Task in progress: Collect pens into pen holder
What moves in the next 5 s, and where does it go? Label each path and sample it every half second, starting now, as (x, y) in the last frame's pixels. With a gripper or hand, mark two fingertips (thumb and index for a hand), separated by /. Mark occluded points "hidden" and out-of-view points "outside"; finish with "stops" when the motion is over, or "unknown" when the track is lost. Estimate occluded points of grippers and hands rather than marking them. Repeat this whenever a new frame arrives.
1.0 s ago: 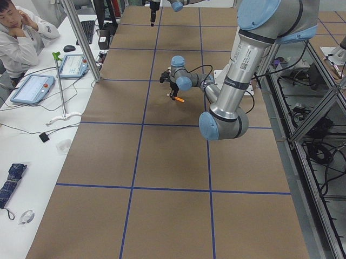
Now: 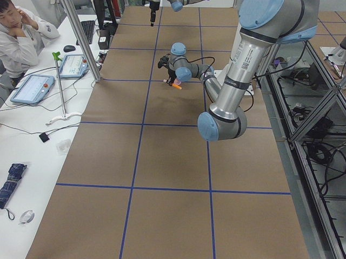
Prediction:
orange pen: (172, 85) hidden hidden hidden hidden hidden (176, 72) stops
hand on the left: (12, 29)/(21, 26) (12, 29)/(21, 26) (12, 29)/(21, 26) (12, 29)/(21, 26) (12, 29)/(21, 26) (12, 29)/(20, 26) (12, 29)/(20, 26) (12, 27)/(19, 24) (12, 25)/(17, 22) (12, 22)/(16, 19) (13, 23)/(16, 19)
robot's left gripper: (171, 83)/(172, 81) (172, 68)/(173, 67) (170, 63)/(172, 62) (171, 60)/(172, 59) (170, 62)/(173, 60) (166, 67)/(175, 59) (157, 80)/(166, 71) (142, 94)/(150, 83) (130, 116)/(140, 105) (127, 139)/(138, 126) (136, 171)/(145, 155)
robot's right gripper: (152, 26)/(152, 22) (152, 26)/(152, 22) (152, 26)/(152, 22) (152, 26)/(152, 22) (152, 26)/(152, 22) (151, 24)/(151, 20) (151, 15)/(150, 10) (162, 8)/(162, 3) (171, 3)/outside (172, 2)/outside (173, 2)/outside

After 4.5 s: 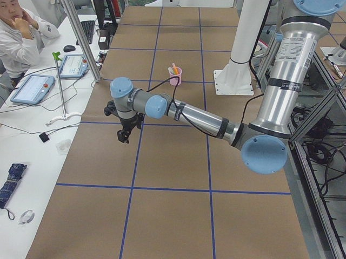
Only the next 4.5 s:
robot's left gripper: (127, 142)/(139, 129) (138, 174)/(146, 158) (155, 198)/(162, 179) (160, 200)/(166, 180) (157, 196)/(164, 177) (158, 195)/(164, 176) (159, 196)/(166, 176) (160, 196)/(167, 177) stops

